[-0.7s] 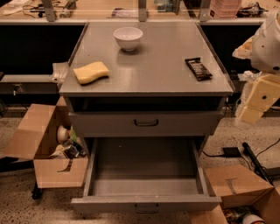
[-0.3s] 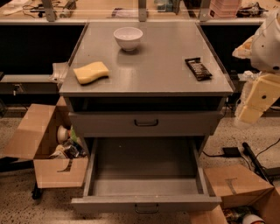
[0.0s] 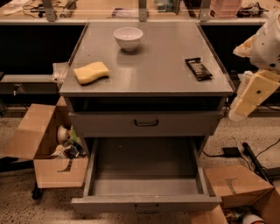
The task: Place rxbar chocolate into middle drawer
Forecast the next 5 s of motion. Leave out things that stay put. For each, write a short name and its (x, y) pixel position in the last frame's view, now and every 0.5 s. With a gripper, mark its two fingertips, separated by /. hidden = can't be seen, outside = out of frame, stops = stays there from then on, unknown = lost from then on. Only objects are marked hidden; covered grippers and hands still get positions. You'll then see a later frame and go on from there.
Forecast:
black rxbar chocolate bar: (199, 69) (199, 69) (199, 69) (199, 69) (199, 69) (199, 69) (199, 69) (199, 69) (199, 69) (198, 69) (195, 61)
robot gripper with yellow fingers: (234, 119)/(234, 105) (218, 101)/(219, 90) (211, 96)/(213, 85) (207, 94)/(210, 84) (198, 87)/(203, 78) (193, 84)/(198, 75) (190, 82)/(195, 73) (188, 80)/(194, 72) (185, 77)/(192, 70) (188, 72)/(191, 67) (187, 62)/(192, 54)

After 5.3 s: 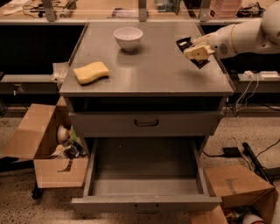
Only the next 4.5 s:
black rxbar chocolate bar: (193, 53) (188, 48) (183, 55) (181, 74) (182, 108) (180, 117) (178, 127) (173, 150) (168, 172) (167, 170)
robot gripper with yellow fingers: (185, 53)/(192, 42) (181, 49)/(187, 35) (176, 57)/(181, 42) (175, 78)/(176, 61) (175, 113)/(175, 95) (173, 123)/(173, 105) (171, 133)/(171, 115) (167, 154)/(167, 139) (162, 176)/(163, 162) (162, 174)/(163, 161)

